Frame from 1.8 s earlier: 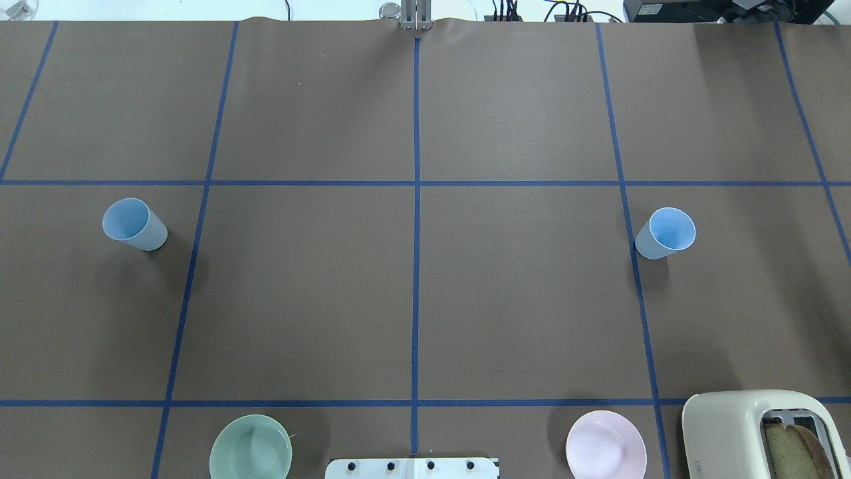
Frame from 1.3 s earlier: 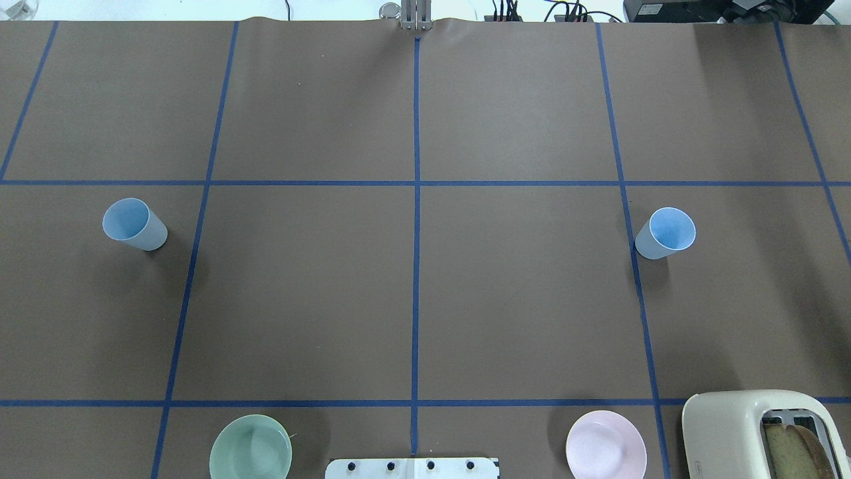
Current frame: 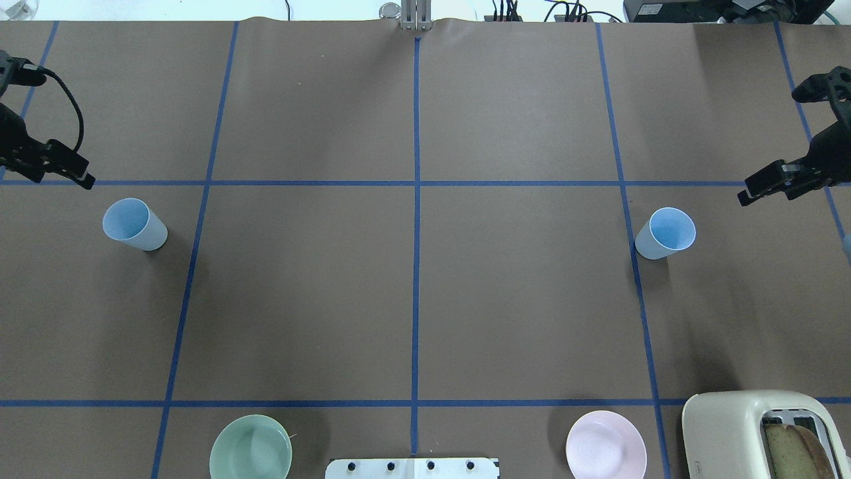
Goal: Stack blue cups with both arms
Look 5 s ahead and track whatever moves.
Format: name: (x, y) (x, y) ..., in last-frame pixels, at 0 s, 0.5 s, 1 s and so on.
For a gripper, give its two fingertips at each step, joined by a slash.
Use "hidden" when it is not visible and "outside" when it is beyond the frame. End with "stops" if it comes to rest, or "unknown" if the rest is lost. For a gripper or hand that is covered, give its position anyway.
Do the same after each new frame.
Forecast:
light blue cup: (134, 224) (134, 224) (136, 224) (139, 224) (142, 224) (168, 202) (239, 180) (306, 188) (350, 214) (387, 237) (405, 240)
robot's left gripper: (43, 177)/(90, 184) (70, 198)/(112, 204) (88, 212)/(120, 216) (99, 217)/(124, 221) (118, 220)/(123, 220) (145, 201)/(146, 201) (214, 174)/(216, 174) (286, 190)/(287, 190) (339, 219)/(340, 219) (365, 238)/(366, 238) (383, 241)/(384, 241)
robot's right gripper: (741, 201)/(785, 195) (721, 213)/(764, 207) (712, 218)/(753, 211) (706, 220)/(748, 213) (705, 221)/(747, 214) (700, 223)/(740, 215) (689, 227)/(726, 219) (681, 225)/(716, 217) (674, 223)/(707, 216) (671, 228)/(698, 222) (678, 228)/(685, 226)

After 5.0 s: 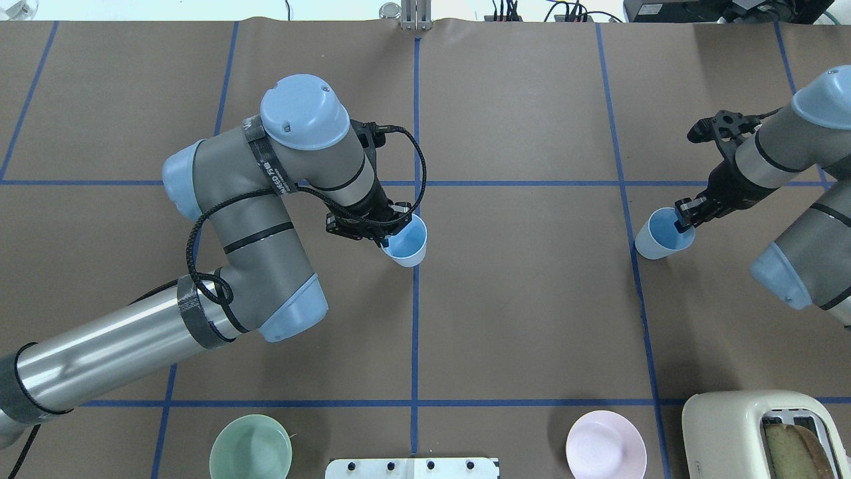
light blue cup: (665, 233) (654, 226) (634, 203) (612, 172) (582, 152) (545, 149) (492, 178) (450, 205) (422, 226) (420, 231) (419, 233)
robot's left gripper: (382, 241)/(384, 241) (389, 242)/(390, 242) (394, 243)/(395, 243) (395, 242)/(396, 242) (391, 242)/(404, 240) (362, 223)/(412, 218) (287, 193)/(338, 190) (224, 169)/(275, 174) (212, 172)/(263, 178) stops
robot's right gripper: (677, 228)/(687, 226) (673, 222)/(674, 221) (652, 197)/(653, 197) (631, 167)/(632, 167) (602, 148)/(603, 148) (567, 147)/(568, 147) (515, 175)/(517, 175) (466, 208)/(468, 208) (444, 221)/(445, 221) (443, 226)/(445, 226) (442, 228)/(444, 228)

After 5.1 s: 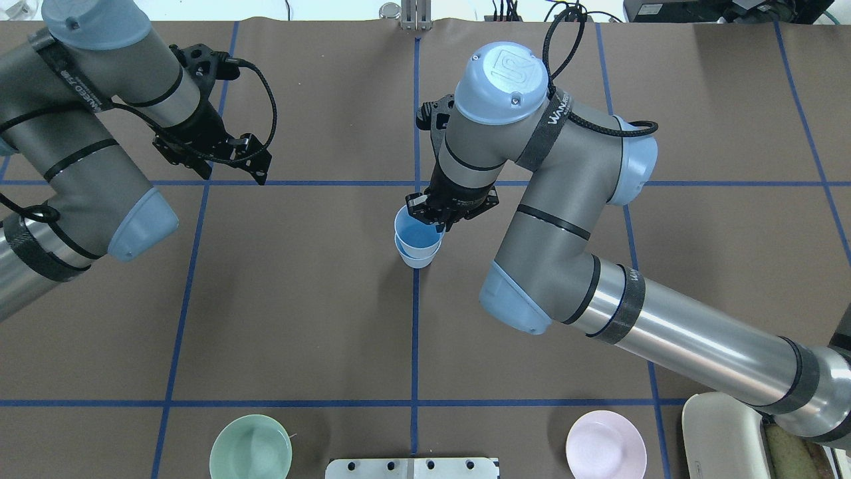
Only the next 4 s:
robot's left gripper: (211, 174)/(262, 179) (212, 174)/(263, 179) (204, 165)/(255, 171) (149, 145)/(197, 156) (57, 119)/(103, 135) outside/(35, 123) outside outside outside
robot's right gripper: (441, 227)/(444, 227) (428, 212)/(464, 207) (483, 147)/(535, 145) (576, 113)/(628, 113) (714, 99)/(769, 96) (838, 112)/outside outside outside outside

